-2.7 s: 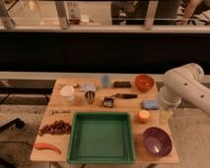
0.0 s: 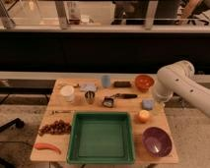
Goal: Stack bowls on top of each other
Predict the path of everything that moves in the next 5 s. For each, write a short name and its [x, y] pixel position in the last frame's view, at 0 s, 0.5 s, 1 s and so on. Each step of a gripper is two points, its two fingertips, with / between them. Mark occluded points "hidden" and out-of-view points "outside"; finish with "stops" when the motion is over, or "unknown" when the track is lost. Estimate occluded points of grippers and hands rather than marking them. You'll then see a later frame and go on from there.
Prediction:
red bowl: [144, 83] [144, 83] [144, 83] [144, 83] [144, 83] [144, 83] [144, 83] [145, 84] [145, 86] [146, 89] [147, 91]
robot's right gripper: [154, 112]/[149, 90] [149, 108]/[145, 87] [148, 107]/[145, 86] [145, 103]/[142, 83] [142, 100]/[140, 80] [140, 98]/[137, 79] [142, 94]/[140, 76] [143, 96]/[141, 81] [143, 88]/[143, 84] [153, 78]/[153, 77] [161, 86]/[161, 85]

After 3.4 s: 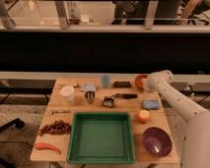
red bowl: [144, 83] [145, 86] [146, 88] [147, 91] [147, 93] [148, 96] [149, 98] [150, 101] [148, 102] [138, 99] [128, 97]
robot's right gripper: [143, 96]/[142, 80] [143, 90]/[142, 84] [151, 79]/[151, 78] [159, 84]/[159, 83] [169, 98]/[169, 96] [177, 116]/[176, 113] [177, 120]/[173, 114] [167, 116]/[166, 114] [157, 114]/[155, 111] [149, 111]/[147, 109] [139, 108]/[137, 106]

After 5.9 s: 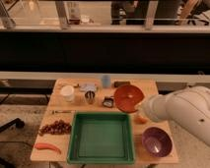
red bowl: [129, 99] [157, 115] [157, 123] [157, 123] [157, 123] [154, 121] [141, 111] [134, 110] [141, 118] [147, 125] [153, 132]
robot's right gripper: [138, 110]/[137, 108] [167, 128]/[166, 126] [171, 136]/[169, 134] [170, 131]/[168, 129] [173, 131]/[171, 129] [168, 130]/[166, 129] [156, 121]/[154, 119] [144, 116]/[142, 114] [142, 117]/[140, 116] [162, 133]/[160, 131] [167, 144]/[166, 143]

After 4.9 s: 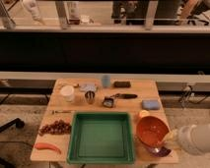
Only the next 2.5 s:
red bowl: [153, 131] [155, 133] [157, 135] [159, 137] [157, 138] [156, 139]
robot's right gripper: [166, 143]/[165, 141] [173, 147]/[171, 146] [175, 148]/[174, 147] [172, 148]/[171, 147] [172, 153]/[163, 141] [177, 159]/[158, 134]

